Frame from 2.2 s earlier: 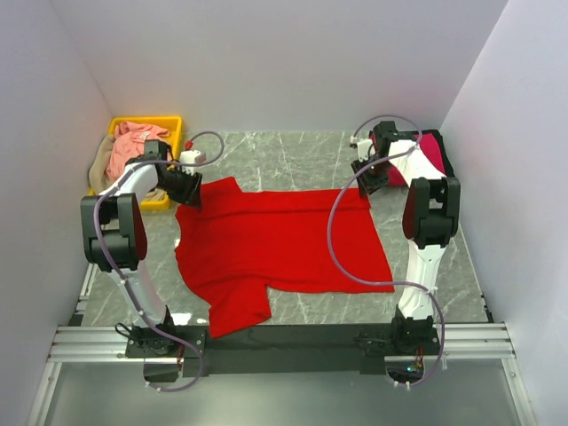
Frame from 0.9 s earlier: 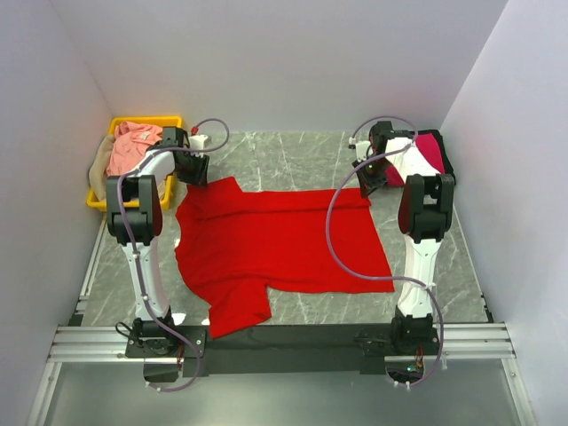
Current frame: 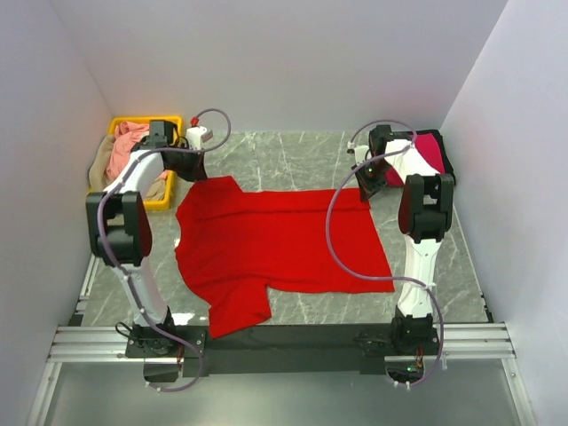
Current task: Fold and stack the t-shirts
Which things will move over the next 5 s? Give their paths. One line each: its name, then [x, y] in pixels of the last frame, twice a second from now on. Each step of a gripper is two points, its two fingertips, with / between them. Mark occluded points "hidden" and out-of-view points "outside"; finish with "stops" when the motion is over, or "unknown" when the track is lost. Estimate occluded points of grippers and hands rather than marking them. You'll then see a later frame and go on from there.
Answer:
robot's left gripper: [207, 179]/[207, 179] [205, 231]/[205, 231] [201, 244]/[206, 255] [211, 213]/[218, 218] [214, 216]/[219, 219] [218, 224]/[223, 226] [230, 238]/[230, 238] [236, 262]/[240, 272] [218, 219]/[227, 224] [243, 202]/[252, 208] [261, 218]/[267, 223]
robot's right gripper: [362, 201]/[362, 201] [365, 212]/[365, 212] [365, 216]/[371, 214] [361, 204]/[366, 202] [361, 207]/[366, 205] [362, 207]/[367, 205] [362, 211]/[367, 209] [363, 214]/[368, 212] [353, 203]/[358, 201] [356, 226]/[358, 225] [356, 219]/[360, 216]

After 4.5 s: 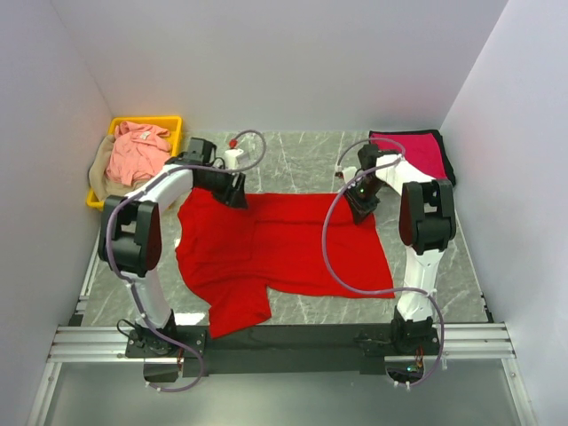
red t-shirt: [277, 252] [277, 252] [277, 251] [276, 245] [273, 219] [265, 210] [265, 210] [267, 213] stops
robot's left gripper: [239, 201]/[248, 207] [263, 216]/[269, 221] [223, 205]/[231, 209] [204, 222]/[213, 223] [204, 185]/[214, 186] [192, 171]/[206, 176] [181, 236]/[190, 245] [196, 248]/[201, 259] [192, 268]/[196, 281] [193, 243]/[198, 256] [193, 239]/[199, 252]
robot's right gripper: [356, 223]/[358, 222] [357, 223]/[360, 221] [355, 208]/[356, 208] [355, 207]/[355, 206] [352, 183]/[354, 182] [345, 179]/[360, 168] [343, 250]/[350, 242] [349, 249]/[355, 241] [360, 248]/[367, 237] [363, 257]/[368, 246] [370, 262]/[372, 258]

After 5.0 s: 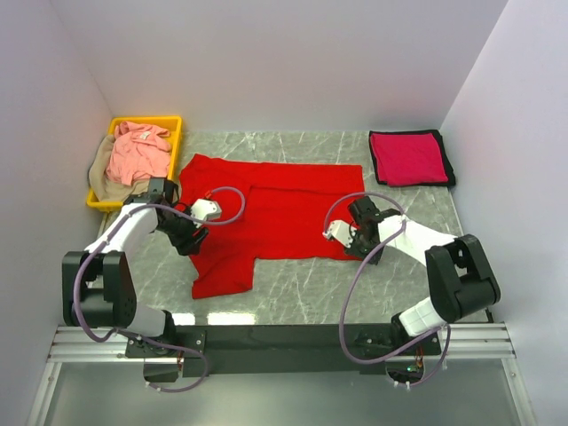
red t-shirt: [269, 216] [269, 216] [267, 218] [265, 218] [265, 212] [264, 206] stops
robot's left gripper: [193, 239]/[199, 252] [195, 256]/[199, 268] [193, 264]/[193, 264] [187, 266]/[187, 266] [183, 233]/[183, 233] [185, 210]/[185, 210] [187, 207]/[187, 207] [178, 196]/[186, 204] [203, 232]/[207, 242] [206, 241]/[210, 251] [210, 229]/[210, 229]
robot's right gripper: [370, 262]/[372, 258] [370, 256]/[370, 256] [372, 254]/[372, 254] [378, 252]/[378, 252] [375, 229]/[375, 229] [368, 208]/[368, 208] [362, 201]/[362, 201] [362, 203]/[367, 195] [349, 207]/[353, 202] [338, 210]/[341, 206] [347, 209]/[350, 206]

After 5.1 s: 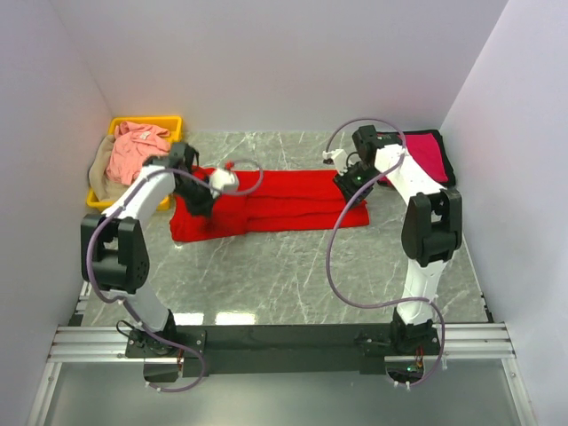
red t-shirt: [264, 202] [264, 202] [264, 202] [272, 213] [280, 224] stops
robot's left gripper: [210, 216]/[210, 216] [213, 172]/[213, 172] [204, 168]/[210, 173] [200, 217]/[206, 222] [208, 257]/[211, 263] [200, 184]/[211, 192] [225, 184]/[234, 188] [235, 190]/[243, 193] [244, 195]/[244, 195] [254, 212]/[255, 213] [227, 212]/[233, 220]
robot's right gripper: [348, 209]/[352, 205] [350, 210]/[353, 206] [352, 210]/[355, 206] [355, 218]/[358, 215] [373, 244]/[375, 241] [325, 172]/[329, 168] [318, 197]/[322, 194] [323, 196]/[326, 194] stops

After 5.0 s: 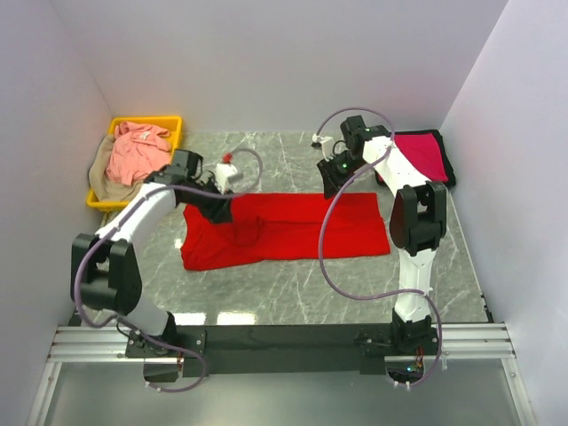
robot's left gripper: [227, 212]/[233, 220] [225, 209]/[230, 213] [229, 214]/[232, 217] [226, 226]/[226, 226] [211, 226]/[217, 236] [227, 213]/[233, 221] [227, 218]/[229, 223] [228, 219]/[228, 219] [208, 226]/[210, 230] [204, 226]/[206, 233] [223, 229]/[225, 233]
robot's right gripper: [325, 198]/[329, 196] [327, 200]/[331, 198] [329, 205]/[333, 203] [332, 208]/[335, 206] [333, 211]/[336, 209] [333, 211]/[336, 209] [334, 211]/[337, 209] stops

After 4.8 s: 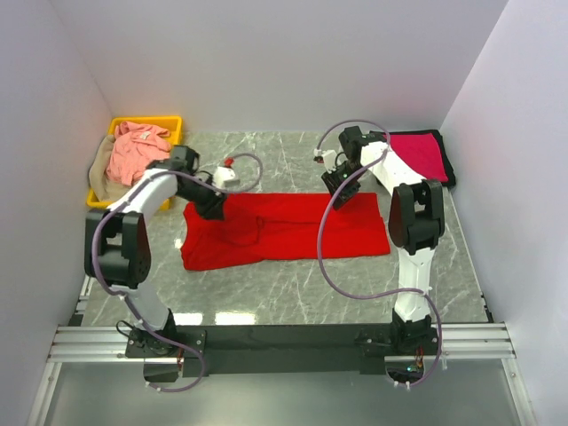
red t-shirt: [281, 227] [281, 227] [281, 241] [283, 243] [289, 226] [288, 227] [276, 242] [276, 226] [275, 213] stops
robot's left gripper: [222, 212]/[224, 218] [211, 243]/[213, 248] [216, 217]/[222, 220] [220, 230]/[223, 230] [244, 176]/[251, 179] [236, 155]/[245, 158] [236, 192]/[241, 192] [252, 191]/[256, 191] [255, 168]/[263, 168] [213, 150]/[223, 161] [223, 268]/[226, 290]
robot's right gripper: [335, 209]/[338, 207] [342, 214]/[344, 213] [347, 244]/[348, 243] [343, 238]/[346, 237] [347, 234]/[349, 233] [334, 257]/[335, 256] [293, 285]/[295, 283] [315, 243]/[318, 241] [321, 227]/[324, 225] [310, 250]/[313, 239] [309, 298]/[306, 285]

